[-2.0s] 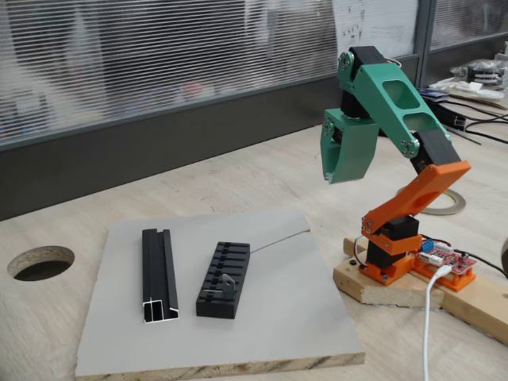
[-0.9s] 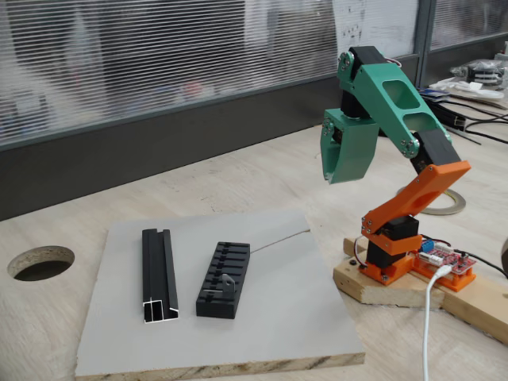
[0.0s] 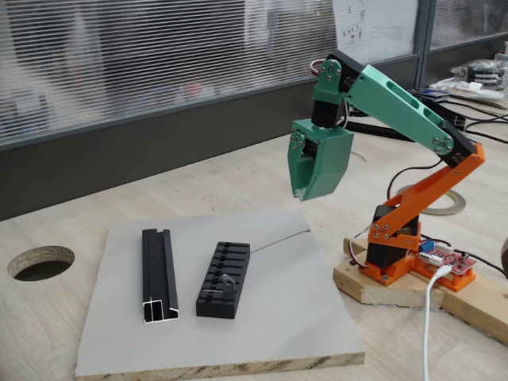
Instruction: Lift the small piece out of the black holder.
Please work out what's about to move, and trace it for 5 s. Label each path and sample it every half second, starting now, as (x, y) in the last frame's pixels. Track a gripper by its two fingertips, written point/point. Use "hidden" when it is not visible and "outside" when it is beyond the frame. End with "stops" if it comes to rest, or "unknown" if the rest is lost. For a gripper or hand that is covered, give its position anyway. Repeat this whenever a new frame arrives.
gripper: (330, 212)/(327, 210) (324, 221)/(324, 219) (295, 220)/(296, 218) (274, 232)/(275, 230) (248, 238)/(249, 236) (255, 256)/(257, 254) (263, 266)/(265, 263) (250, 283)/(252, 280) (252, 288)/(262, 269) (251, 288)/(262, 268) (258, 305)/(269, 280)

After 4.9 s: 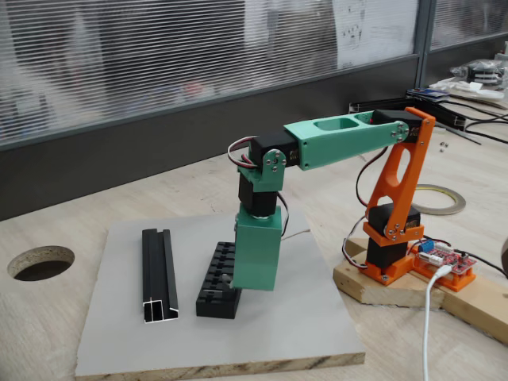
gripper: (258, 304)/(268, 280) (263, 314)/(274, 287) (262, 314)/(273, 288) (243, 309)/(259, 286) (243, 309)/(259, 285) (247, 320)/(258, 294) (244, 314)/(258, 289) (242, 310)/(259, 286) (260, 304)/(275, 279) (250, 306)/(265, 282) (253, 305)/(269, 281)

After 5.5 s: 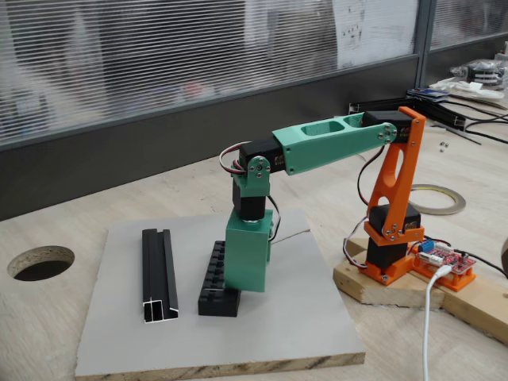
small metal piece with pin: (225, 285) (225, 285) (225, 285) (223, 287) (221, 283) (211, 254) (204, 222) (201, 179) (199, 148) stops
gripper: (252, 305)/(267, 281) (248, 305)/(264, 282) (248, 307)/(257, 294) (248, 304)/(248, 304) (246, 300)/(247, 299) (235, 269)/(236, 269) (226, 232)/(227, 232) (215, 184)/(216, 184) (215, 175)/(215, 175) stops

